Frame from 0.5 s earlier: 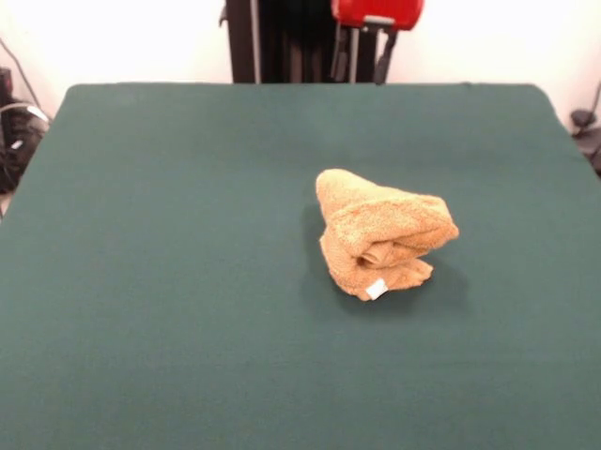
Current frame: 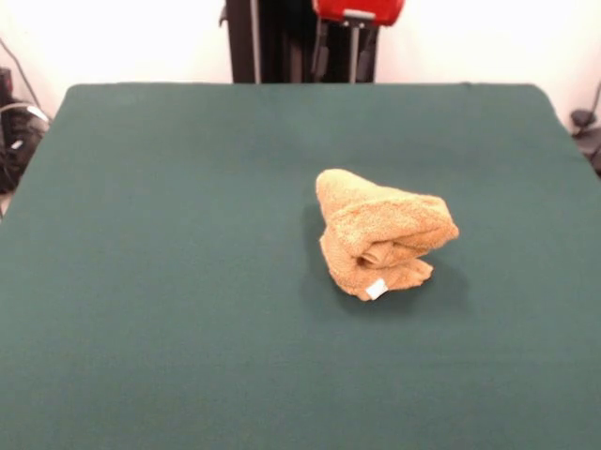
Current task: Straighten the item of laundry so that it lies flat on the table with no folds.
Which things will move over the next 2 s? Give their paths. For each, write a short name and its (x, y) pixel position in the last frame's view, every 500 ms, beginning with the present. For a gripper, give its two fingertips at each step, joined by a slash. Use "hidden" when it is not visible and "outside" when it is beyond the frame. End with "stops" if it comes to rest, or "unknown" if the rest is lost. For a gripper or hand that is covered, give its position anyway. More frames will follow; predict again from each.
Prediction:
gripper: (359, 79)/(328, 75) (370, 80)/(340, 76) (381, 92)/(351, 89) (372, 106)/(343, 103) (369, 117)/(340, 114)

